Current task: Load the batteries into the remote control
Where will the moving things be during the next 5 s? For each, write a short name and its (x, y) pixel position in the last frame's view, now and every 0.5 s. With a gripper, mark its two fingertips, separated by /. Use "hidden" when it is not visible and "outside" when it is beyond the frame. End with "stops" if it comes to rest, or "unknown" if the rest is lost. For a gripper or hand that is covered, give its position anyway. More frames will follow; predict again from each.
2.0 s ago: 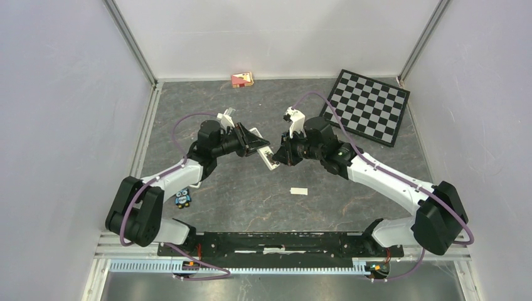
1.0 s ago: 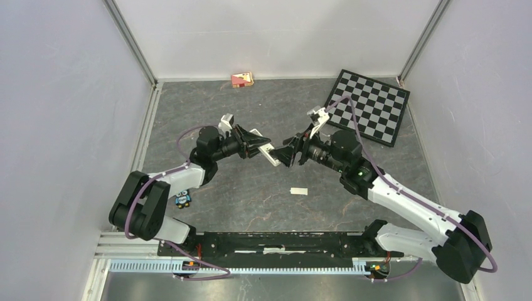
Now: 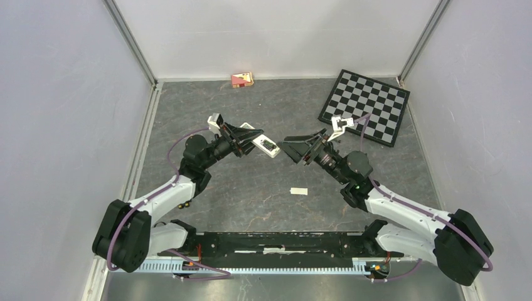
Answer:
robot's right gripper: (278, 142)/(285, 137) (275, 142)/(281, 140) (274, 141)/(281, 140) (277, 142)/(286, 141) (276, 147)/(282, 142) (273, 149)/(278, 146) (270, 152)/(272, 147) (274, 150)/(273, 145) (271, 148)/(271, 147) (266, 144)/(268, 144) (271, 149)/(278, 148)

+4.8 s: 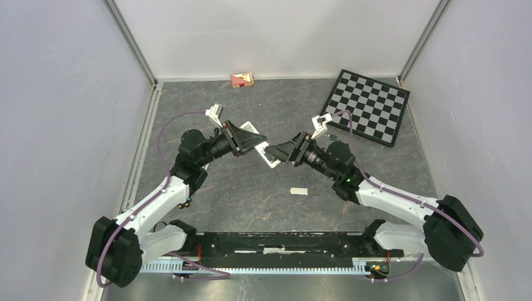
white remote control: (261, 145) (263, 149) (261, 147) (261, 151) (264, 156) (271, 161) (268, 163) (265, 164) stops
robot's left gripper: (265, 139)/(266, 137) (268, 143)/(270, 143) (266, 141)/(267, 141) (262, 140)/(264, 138) (270, 160)/(272, 158) (268, 157)/(276, 150) (255, 165)/(267, 152) (238, 176)/(255, 166) (231, 165)/(247, 156) (236, 170)/(249, 163) (251, 177)/(258, 173)
robot's right gripper: (267, 147)/(275, 148) (269, 155)/(277, 148) (270, 152)/(274, 147) (272, 156)/(284, 142) (281, 167)/(295, 157) (285, 170)/(301, 162) (288, 174)/(303, 164) (294, 184)/(304, 169) (298, 197)/(301, 181) (297, 191)/(299, 184) (296, 190)/(299, 181)

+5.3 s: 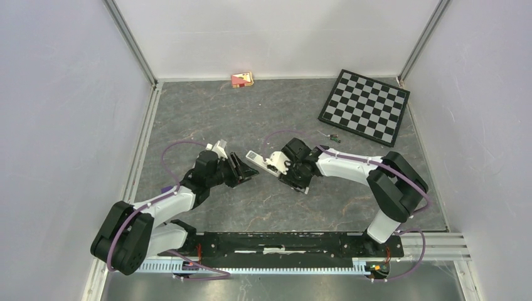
small white battery cover: (300, 189) (301, 189) (301, 190) (299, 190) (298, 189) (298, 187) (297, 187) (294, 186) (290, 185) (281, 180) (279, 161)
robot's left gripper: (251, 176)/(258, 172) (251, 177)/(258, 172) (257, 180)/(263, 176) (263, 187)/(270, 183) (265, 186)/(271, 182) (268, 186)/(273, 182) (273, 186)/(278, 182) (280, 187)/(285, 183) (284, 185)/(286, 183) (285, 181)/(285, 181) (276, 161)/(276, 161)
robot's right gripper: (298, 189)/(301, 182) (299, 189)/(300, 185) (298, 191)/(300, 187) (293, 189)/(295, 181) (299, 193)/(302, 184) (299, 188)/(300, 185) (298, 189)/(299, 186) (292, 187)/(293, 183) (287, 186)/(288, 182) (289, 188)/(297, 172) (289, 168)/(298, 168)

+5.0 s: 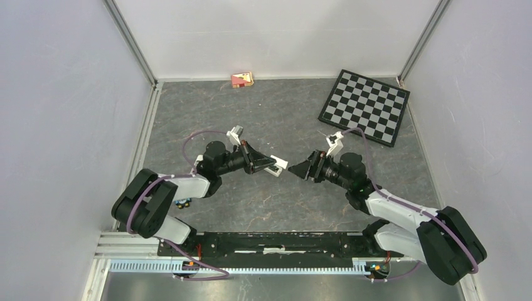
small white battery cover: (279, 161) (280, 159) (279, 157) (275, 169) (277, 174) (278, 170) (279, 167) stops
robot's left gripper: (276, 161)/(276, 161) (277, 158)/(277, 158) (276, 156)/(276, 156) (250, 165)/(261, 154) (240, 156)/(252, 147) (249, 151)/(256, 146) (245, 157)/(254, 151) (238, 160)/(248, 154) (243, 161)/(250, 157) stops
robot's right gripper: (289, 168)/(299, 168) (285, 158)/(287, 159) (285, 158)/(285, 158) (281, 167)/(281, 167) (280, 172)/(280, 172) (283, 169)/(283, 169) (283, 166)/(283, 166) (279, 161)/(279, 161) (281, 163)/(281, 163) stops

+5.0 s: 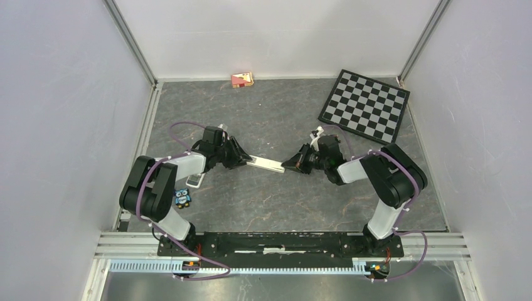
robot's left gripper: (246, 162)/(251, 159) (246, 162)/(252, 159) (244, 164)/(251, 160) (245, 164)/(252, 160) (247, 165)/(253, 161) (247, 165)/(253, 161) (248, 164)/(253, 161) (248, 164)/(253, 160) (242, 165)/(254, 157) (246, 155)/(256, 149) (248, 157)/(256, 152)
robot's right gripper: (282, 165)/(282, 165) (282, 164)/(284, 166) (284, 165)/(290, 168) (278, 164)/(287, 167) (283, 165)/(285, 166) (284, 165)/(285, 166) (282, 163)/(284, 164) (273, 160)/(281, 161) (280, 156)/(293, 158) (287, 170)/(294, 171) (285, 172)/(287, 173)

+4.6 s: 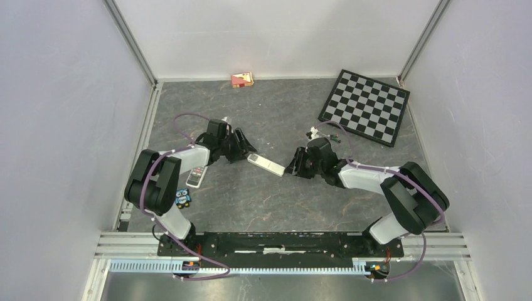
white remote control: (267, 165) (267, 165) (267, 165) (266, 163) (265, 162) (264, 160) (263, 160) (261, 161) (261, 161) (264, 156) (281, 142)
robot's left gripper: (246, 157)/(256, 151) (248, 157)/(255, 153) (248, 158)/(255, 154) (248, 157)/(254, 154) (248, 156)/(252, 154) (247, 155)/(251, 153) (247, 155)/(251, 152) (241, 159)/(251, 153) (220, 154)/(238, 144) (191, 161)/(210, 147) (190, 168)/(208, 154)
robot's right gripper: (285, 171)/(291, 172) (285, 173)/(286, 174) (285, 174)/(285, 174) (285, 171)/(285, 171) (284, 170)/(284, 170) (284, 170)/(284, 170) (283, 170)/(283, 170) (282, 165)/(285, 166) (275, 169)/(287, 159) (266, 163)/(269, 156) (296, 144)/(302, 140)

